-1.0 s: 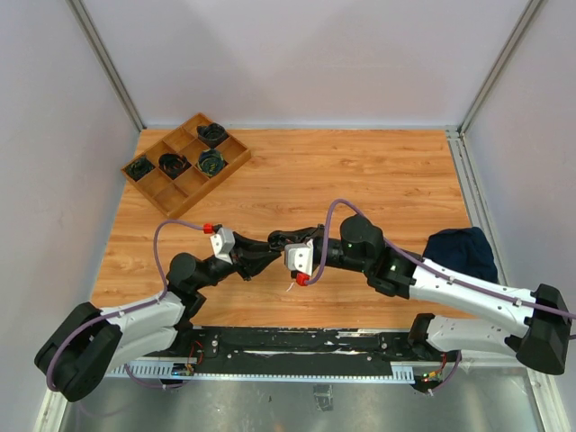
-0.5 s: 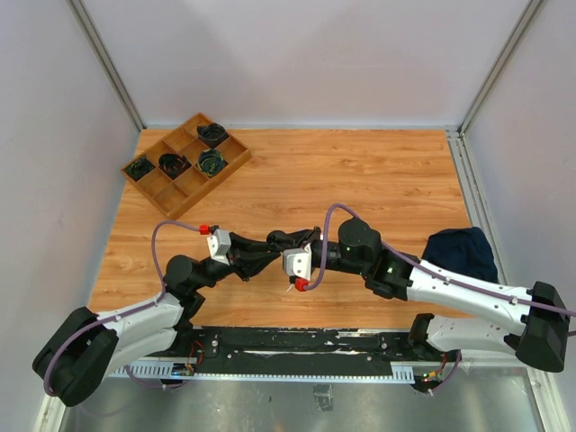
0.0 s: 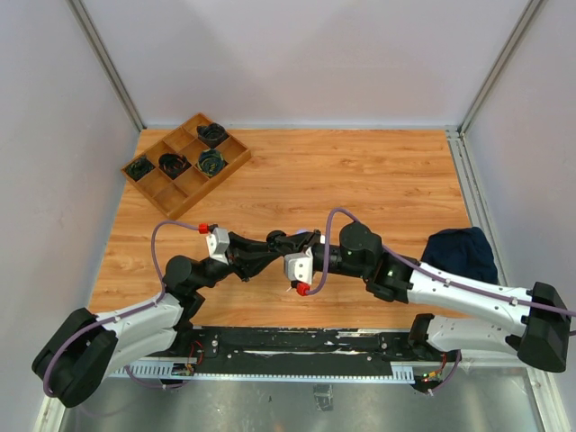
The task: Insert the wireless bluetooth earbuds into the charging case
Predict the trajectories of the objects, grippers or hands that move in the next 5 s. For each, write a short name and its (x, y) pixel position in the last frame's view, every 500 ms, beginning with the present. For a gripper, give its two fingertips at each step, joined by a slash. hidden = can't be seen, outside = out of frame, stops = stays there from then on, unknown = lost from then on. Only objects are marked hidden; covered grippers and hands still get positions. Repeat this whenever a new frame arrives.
black round charging case: (275, 239) (275, 239) (275, 238) (275, 238) (275, 238) (276, 240) (277, 241) (281, 243) (290, 234) stops
robot's left gripper: (277, 245)/(280, 252) (276, 244)/(278, 250) (275, 242)/(278, 249) (275, 242)/(278, 249) (275, 243)/(278, 250) (276, 245)/(279, 251) (277, 248)/(280, 255) (279, 250)/(282, 256) (289, 237)/(292, 244) stops
robot's right gripper: (275, 248)/(275, 240) (277, 253)/(278, 238) (274, 253)/(284, 219) (278, 244)/(294, 211) (289, 247)/(305, 214) (283, 255)/(297, 219) (289, 239)/(308, 206) (302, 246)/(313, 210) (292, 257)/(293, 219) (292, 262)/(290, 225) (302, 263)/(301, 225)

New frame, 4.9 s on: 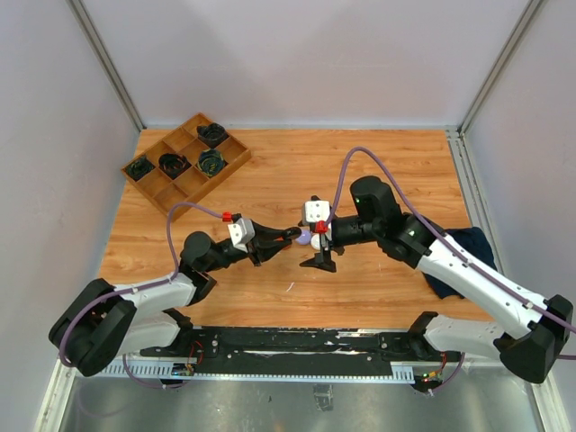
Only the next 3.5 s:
black round charging case: (292, 233) (281, 240) (269, 248) stops
robot's left gripper: (289, 233)/(291, 240) (281, 241)/(285, 244) (268, 256)/(273, 256) (268, 258)/(273, 256) (254, 258)/(273, 251) (219, 225)/(247, 219) (180, 222)/(211, 220) (182, 228)/(212, 227)
robot's right gripper: (300, 264)/(298, 226) (312, 255)/(325, 224) (322, 253)/(345, 233) (325, 253)/(349, 234) (330, 251)/(357, 238) (351, 234)/(384, 226) (386, 223)/(425, 218) (392, 224)/(432, 221)

